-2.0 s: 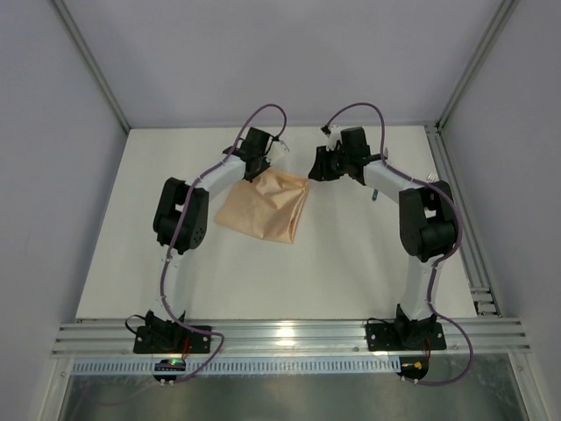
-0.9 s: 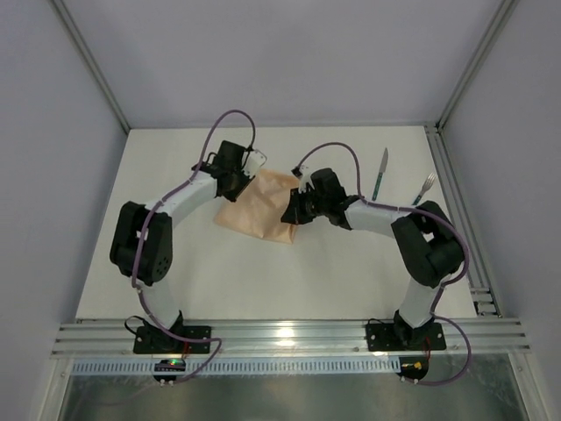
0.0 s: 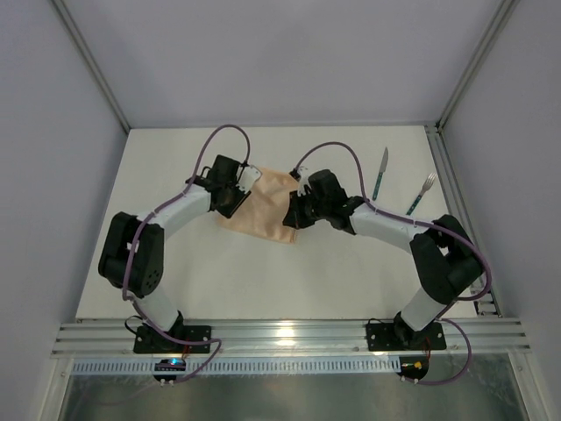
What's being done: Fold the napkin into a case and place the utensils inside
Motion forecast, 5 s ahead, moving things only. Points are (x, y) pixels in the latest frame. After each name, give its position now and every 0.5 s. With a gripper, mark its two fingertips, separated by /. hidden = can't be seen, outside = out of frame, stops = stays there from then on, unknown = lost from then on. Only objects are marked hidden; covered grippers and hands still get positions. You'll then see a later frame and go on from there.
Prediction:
robot's left gripper: (226, 207)/(232, 212) (223, 221)/(228, 225) (224, 222)/(229, 226) (224, 222)/(229, 226) (225, 223)/(229, 227) (226, 227)/(232, 232) (224, 225)/(229, 230) (223, 233)/(229, 238) (231, 225)/(236, 241) (232, 228)/(234, 238) (233, 237)/(233, 237)
robot's right gripper: (285, 223)/(285, 223) (287, 232)/(287, 232) (287, 209)/(287, 209) (297, 193)/(297, 193) (308, 182)/(308, 182) (303, 185)/(303, 185) (297, 235)/(298, 235) (299, 237)/(300, 237) (296, 223)/(298, 222) (299, 224)/(302, 223) (294, 246)/(298, 231)

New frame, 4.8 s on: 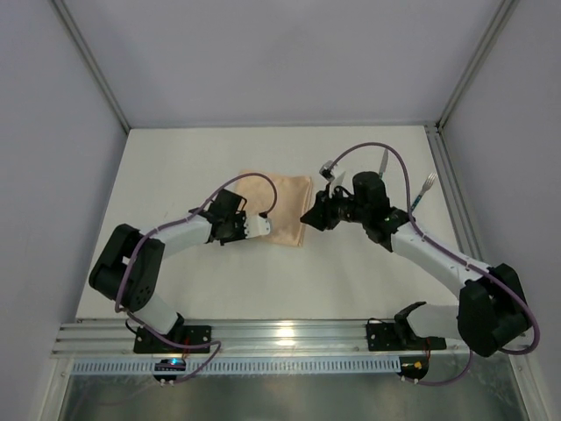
peach cloth napkin: (273, 209) (268, 214) (264, 218) (263, 220) (266, 237) (268, 251) stops
robot's left gripper: (233, 234)/(233, 234) (231, 239)/(231, 239) (230, 245)/(230, 245) (231, 248)/(231, 248) (224, 259)/(224, 265) (216, 264)/(217, 275) (215, 261)/(219, 269) (213, 260)/(217, 268) (214, 258)/(218, 266) (213, 255)/(217, 263) (211, 254)/(216, 262)
robot's right gripper: (301, 219)/(305, 216) (296, 264)/(298, 246) (293, 260)/(292, 245) (299, 253)/(299, 253) (297, 276)/(297, 276) (283, 299)/(283, 299) (269, 309)/(271, 294) (289, 250)/(289, 250) (304, 248)/(304, 248) (309, 239)/(309, 239) (314, 237)/(314, 237)

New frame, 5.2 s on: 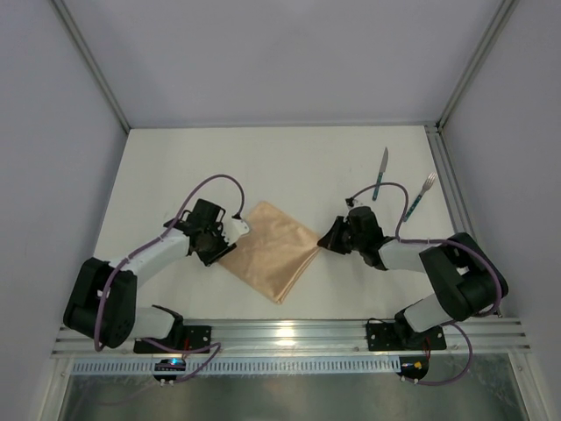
robot's left gripper: (212, 252)/(216, 260) (216, 241)/(221, 249) (216, 245)/(222, 253) (215, 246)/(221, 254) (215, 244)/(221, 253) (215, 245)/(221, 254) (216, 243)/(221, 251) (222, 221)/(228, 229) (213, 219)/(221, 226) (205, 236)/(212, 243) (205, 237)/(213, 244)
robot's right gripper: (319, 243)/(319, 243) (306, 244)/(306, 244) (289, 284)/(289, 284) (291, 280)/(291, 280) (274, 298)/(274, 298) (275, 297)/(275, 297) (309, 244)/(309, 244) (320, 247)/(320, 247) (284, 177)/(290, 175) (271, 205)/(276, 203) (269, 206)/(273, 204)

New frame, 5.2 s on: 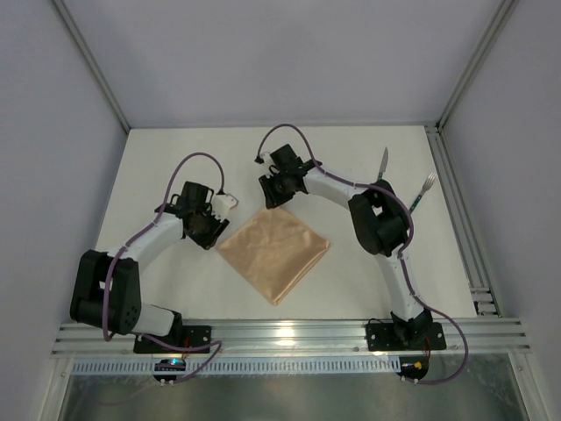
robot's left gripper: (206, 237)/(214, 244) (207, 238)/(214, 245) (207, 239)/(214, 245) (207, 240)/(215, 247) (208, 241)/(215, 247) (208, 241)/(215, 248) (208, 242)/(216, 248) (207, 241)/(215, 247) (207, 238)/(215, 244) (213, 235)/(221, 242) (221, 242)/(227, 250)
robot's right gripper: (267, 208)/(273, 205) (270, 202)/(275, 198) (272, 202)/(277, 198) (272, 207)/(274, 206) (271, 208)/(274, 206) (272, 206)/(272, 206) (276, 218)/(276, 218) (272, 248)/(272, 248) (268, 278)/(268, 278) (275, 294)/(275, 294) (274, 299)/(274, 296)

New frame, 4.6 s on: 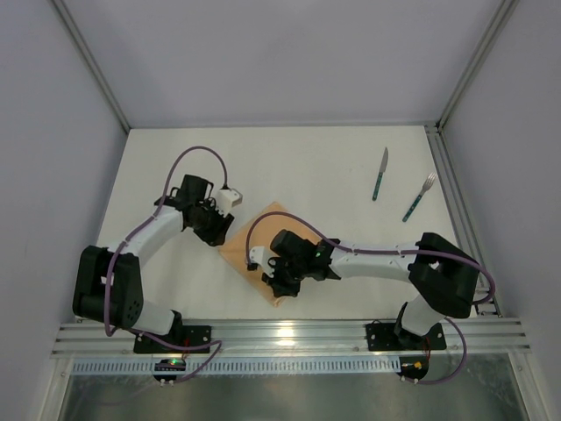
robot's left gripper: (216, 236)/(224, 243) (221, 243)/(227, 251) (228, 242)/(234, 251) (228, 255)/(232, 264) (235, 255)/(239, 266) (272, 286)/(265, 313) (280, 290)/(276, 307) (283, 296)/(282, 302) stops
robot's right gripper: (276, 295)/(276, 295) (273, 304)/(274, 296) (274, 271)/(276, 268) (307, 257)/(308, 257) (308, 253)/(309, 253) (305, 251)/(306, 250) (305, 249)/(306, 249) (305, 249)/(306, 249) (313, 226)/(323, 224) (317, 242)/(331, 242) (312, 239)/(324, 238)

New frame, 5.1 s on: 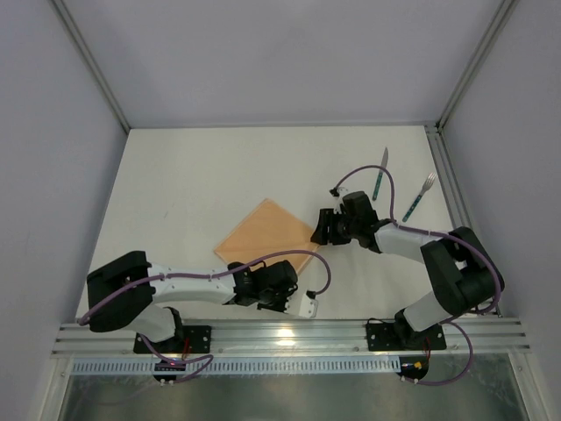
robot's left gripper: (279, 298)/(279, 298) (275, 297)/(275, 297) (275, 297)/(275, 297) (275, 297)/(275, 297) (275, 297)/(275, 297) (275, 297)/(275, 297) (275, 297)/(275, 297) (275, 297)/(275, 297) (273, 298)/(273, 298) (269, 292)/(264, 308) (273, 287)/(267, 307)
robot's right gripper: (312, 239)/(325, 238) (322, 239)/(335, 238) (324, 248)/(330, 248) (321, 246)/(326, 246) (322, 242)/(322, 242) (325, 239)/(332, 238) (316, 241)/(328, 241) (314, 237)/(321, 237) (317, 243)/(319, 243) stops

